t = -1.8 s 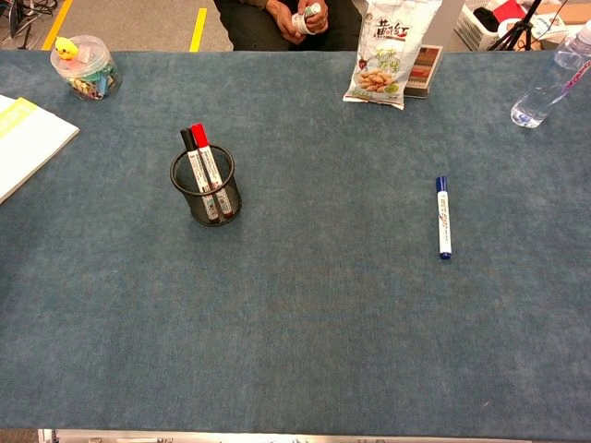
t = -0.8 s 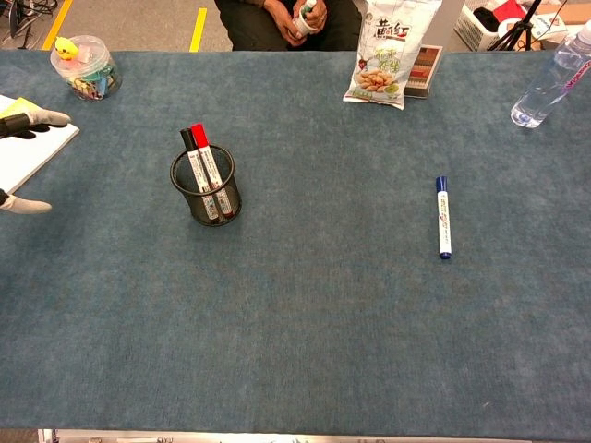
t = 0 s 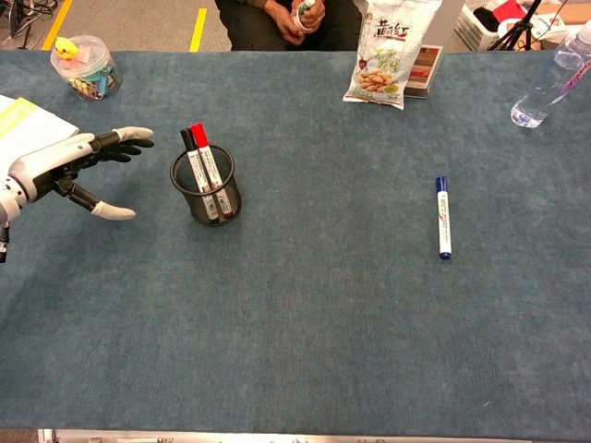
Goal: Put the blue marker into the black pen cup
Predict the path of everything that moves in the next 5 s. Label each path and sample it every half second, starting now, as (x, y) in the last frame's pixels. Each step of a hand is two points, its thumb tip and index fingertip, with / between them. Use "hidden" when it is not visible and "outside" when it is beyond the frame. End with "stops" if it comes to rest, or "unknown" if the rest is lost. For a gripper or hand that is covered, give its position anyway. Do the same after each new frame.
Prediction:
black mesh pen cup: (207, 185) (207, 185) (207, 185) (208, 186) (210, 186) (207, 181) (201, 177) (193, 174) (190, 176) (189, 176) (185, 174)
red marker: (212, 171) (212, 171) (212, 171) (213, 172) (214, 173) (213, 168) (208, 162) (201, 160) (198, 161) (197, 161) (194, 158)
black marker: (200, 175) (200, 175) (200, 175) (201, 177) (202, 178) (200, 173) (195, 167) (188, 165) (184, 165) (183, 166) (180, 162)
left robot hand: (136, 215)/(153, 134) (166, 213)/(178, 132) (192, 211)/(202, 135) (208, 209)/(216, 144) (213, 209)/(217, 150) (209, 206)/(217, 145) (202, 204)/(213, 139) (195, 204)/(206, 136) (192, 204)/(204, 136) (190, 205)/(202, 136) (187, 201)/(199, 133)
right robot hand: outside outside outside outside outside outside (526, 201)/(512, 172) (483, 220)/(469, 196) (460, 236)/(447, 214) (453, 244)/(442, 227) (443, 242)/(438, 228)
human hand on the right: (295, 13)/(304, 16) (296, 13)/(305, 17) (296, 15)/(307, 18) (295, 16)/(305, 20) (295, 17)/(305, 22) (298, 18)/(307, 23) (304, 8)/(307, 16) stops

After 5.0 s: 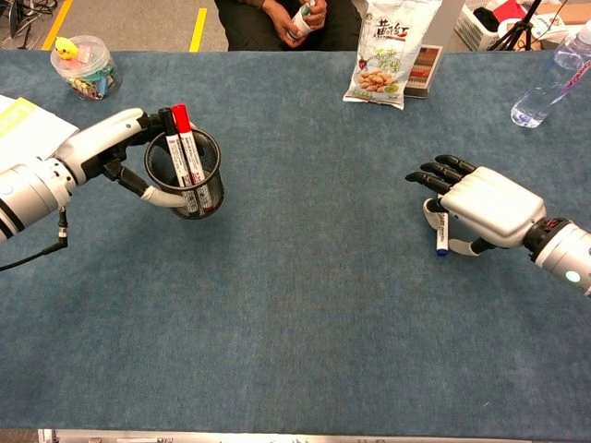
blue marker: (442, 216) (460, 220) (455, 200) (403, 131) (302, 92) (246, 101) (221, 128) (211, 164) (205, 185) (202, 193) (200, 190)
black mesh pen cup: (185, 174) (184, 172) (186, 170) (202, 165) (232, 166) (244, 160) (241, 155) (228, 166) (222, 186) (218, 194) (217, 194)
red marker: (194, 158) (192, 157) (196, 155) (212, 150) (242, 151) (254, 144) (252, 138) (242, 148) (234, 171) (229, 181) (227, 182)
black marker: (180, 162) (178, 162) (182, 159) (199, 155) (229, 155) (241, 148) (235, 142) (221, 152) (216, 173) (215, 180) (214, 180)
left robot hand: (187, 201)/(199, 133) (186, 201)/(198, 133) (188, 199)/(200, 129) (203, 193)/(214, 123) (232, 192)/(242, 123) (244, 186)/(253, 117) (242, 181)/(249, 113) (229, 192)/(238, 124) (223, 210)/(235, 136) (207, 211)/(232, 123) (129, 185)/(153, 88)
right robot hand: (443, 242)/(438, 228) (441, 236)/(441, 228) (437, 213)/(438, 204) (392, 137)/(394, 120) (293, 88)/(297, 68) (236, 94)/(240, 74) (234, 95)/(242, 50) (317, 76)/(335, 0) (415, 68)/(434, 0) (459, 72)/(480, 0) outside

